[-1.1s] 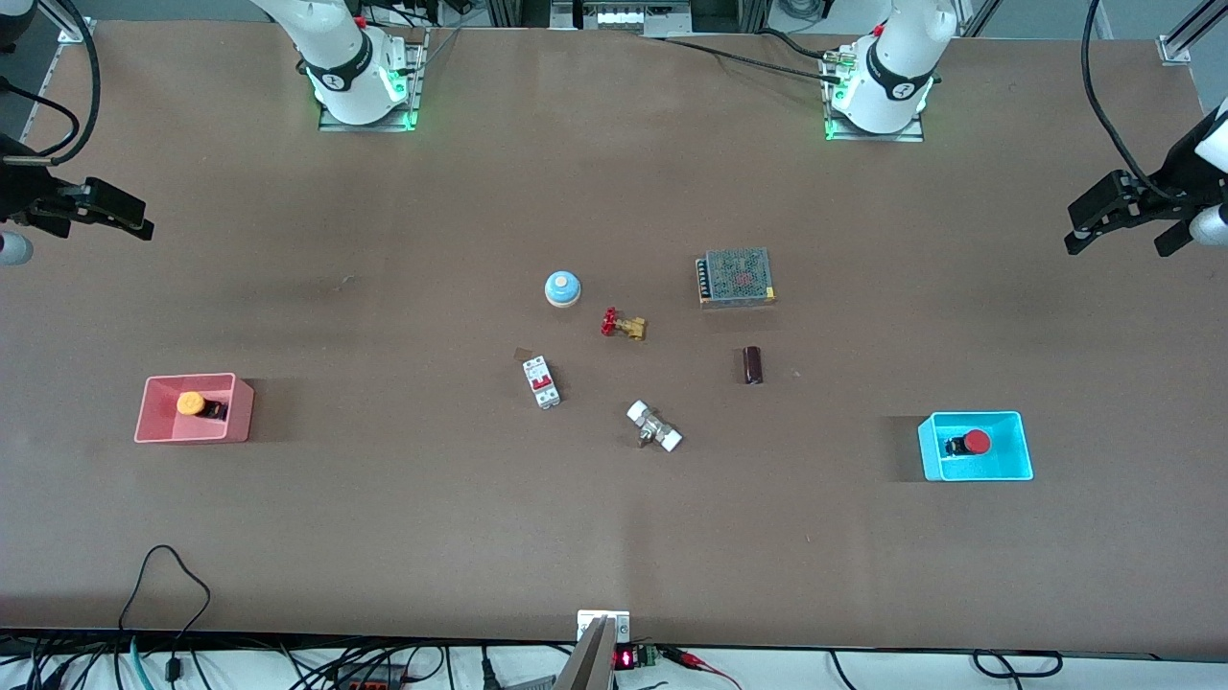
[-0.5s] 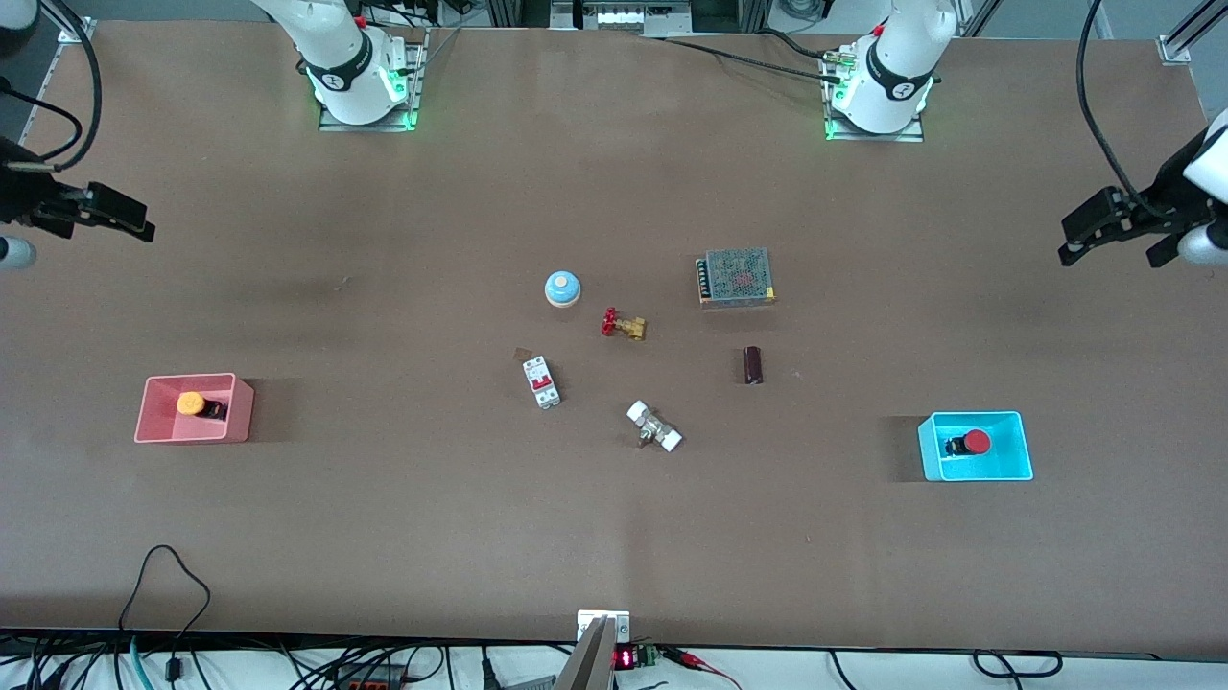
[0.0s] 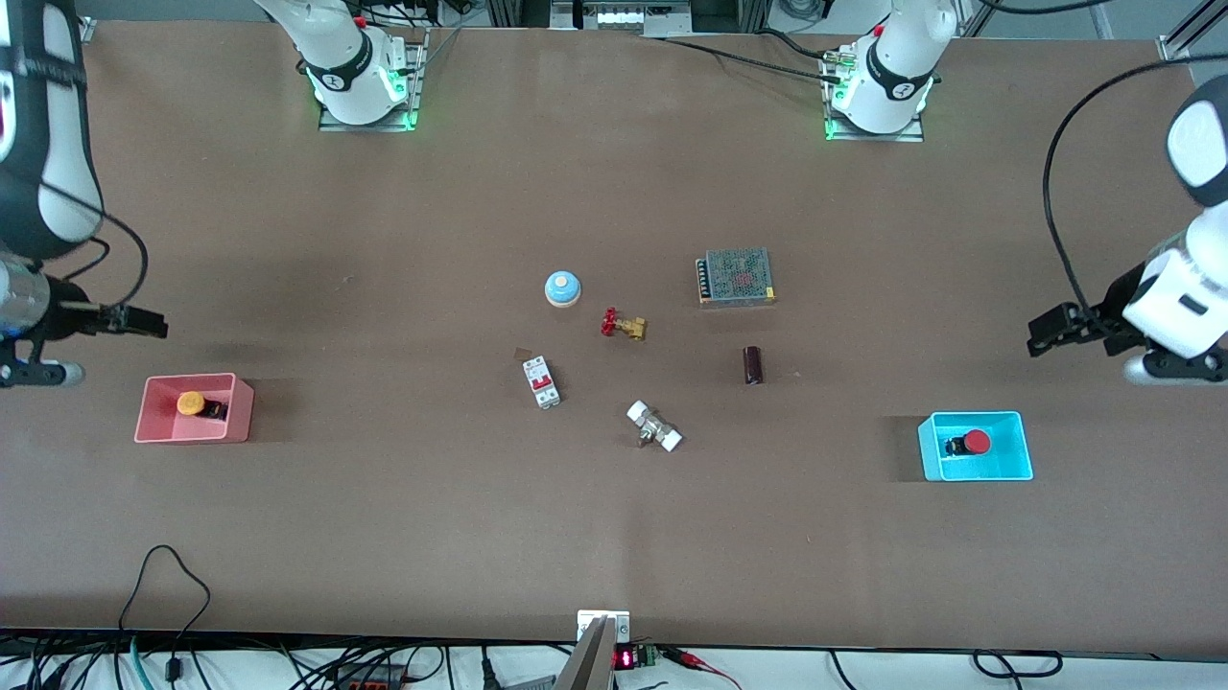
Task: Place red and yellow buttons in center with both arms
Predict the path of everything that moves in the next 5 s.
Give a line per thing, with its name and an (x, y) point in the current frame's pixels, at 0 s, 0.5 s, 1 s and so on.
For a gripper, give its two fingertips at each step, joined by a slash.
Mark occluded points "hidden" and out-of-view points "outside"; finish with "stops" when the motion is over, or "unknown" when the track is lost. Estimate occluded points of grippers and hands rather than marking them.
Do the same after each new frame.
yellow push button: (202, 404) (202, 404) (202, 404) (202, 404) (202, 404) (201, 404) (196, 404) (268, 401) (341, 397) (398, 395) (429, 390)
red push button: (969, 443) (969, 443) (969, 443) (969, 443) (972, 445) (983, 452) (995, 437) (908, 423) (822, 410) (803, 405) (804, 403)
robot's left gripper: (1032, 351)/(1103, 351) (989, 405)/(1051, 404) (965, 432)/(1021, 432) (952, 435)/(1002, 435) (963, 439)/(991, 439) (977, 449)/(1001, 449) (987, 428)/(1013, 428) (885, 403)/(911, 401) (808, 404)/(832, 404) (795, 400)/(819, 400) (793, 408)/(842, 408)
robot's right gripper: (97, 329)/(161, 332) (137, 391)/(196, 391) (155, 397)/(211, 397) (161, 407)/(217, 405) (162, 408)/(216, 407) (172, 408)/(212, 407) (182, 410)/(204, 409) (163, 405)/(188, 401) (317, 403)/(338, 397) (388, 403)/(408, 400) (414, 396)/(434, 394)

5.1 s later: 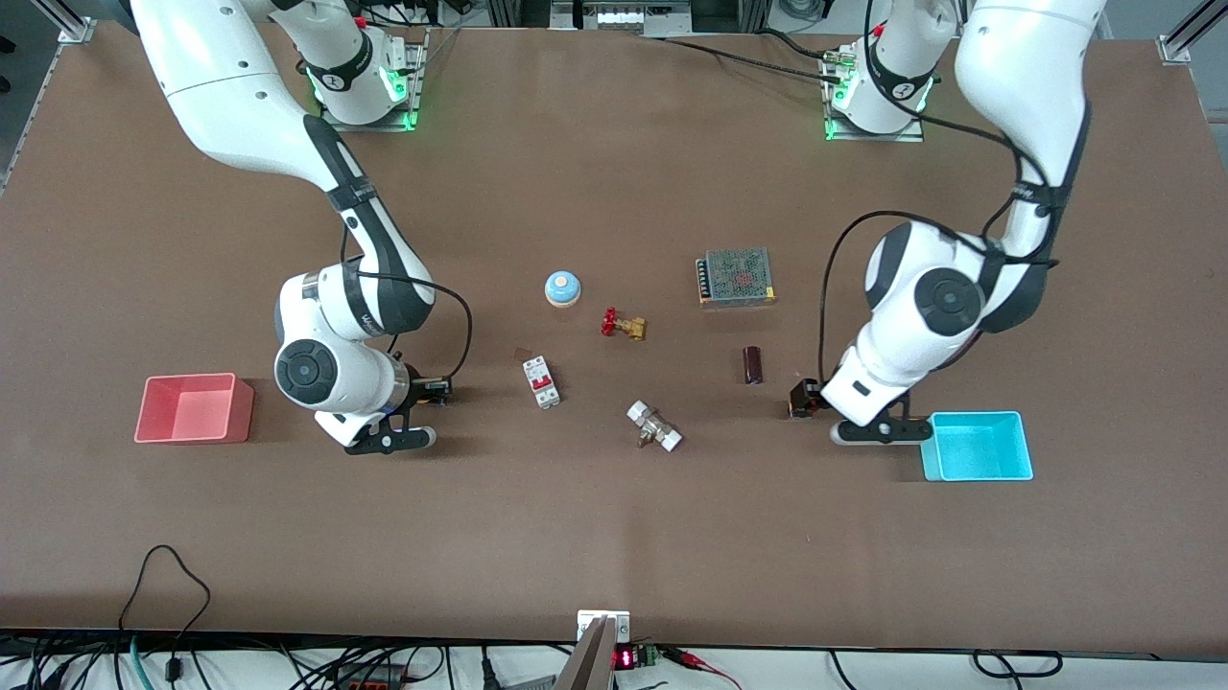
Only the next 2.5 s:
robot's left gripper: (801, 411)/(853, 411) (899, 400)/(960, 397) (982, 330)/(1054, 332) (1029, 280)/(1107, 285) (1048, 273)/(1130, 277) (1051, 273)/(1133, 277)
robot's right gripper: (418, 396)/(438, 394) (411, 400)/(450, 396) (355, 405)/(413, 402) (240, 362)/(305, 367) (73, 283)/(144, 286) (51, 247)/(129, 248)

